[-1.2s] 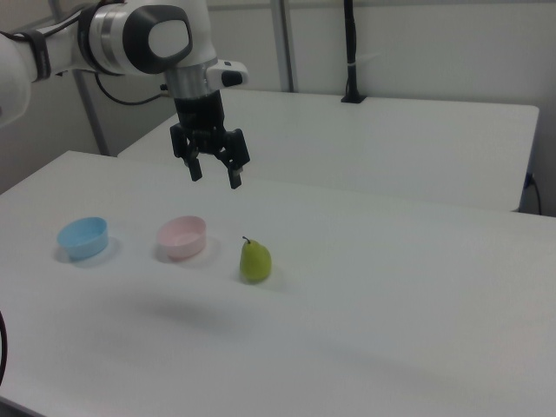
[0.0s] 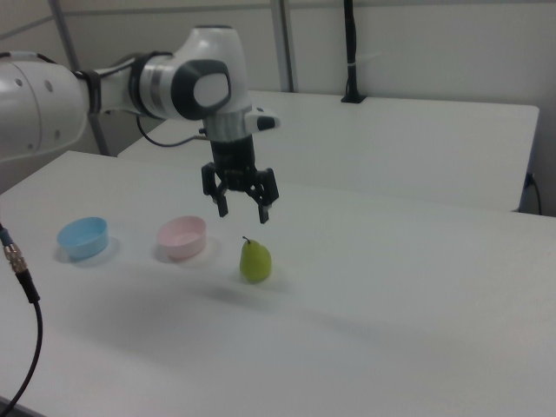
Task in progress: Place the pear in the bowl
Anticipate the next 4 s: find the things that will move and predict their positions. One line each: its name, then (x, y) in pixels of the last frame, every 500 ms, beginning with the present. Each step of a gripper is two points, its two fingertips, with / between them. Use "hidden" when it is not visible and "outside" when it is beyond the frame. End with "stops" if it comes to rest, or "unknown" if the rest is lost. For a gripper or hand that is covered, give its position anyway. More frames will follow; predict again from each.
green pear: (255, 262) (255, 262) (249, 252) (234, 230) (219, 210) (193, 216) (174, 222) (177, 227) (180, 231)
gripper: (265, 222)/(227, 217) (265, 251)/(230, 248) (269, 260)/(243, 259) (268, 236)/(242, 235) (232, 210)/(208, 208) (178, 212)/(157, 210) (188, 223)/(166, 220) (192, 223)/(164, 220) (196, 183)/(167, 178)

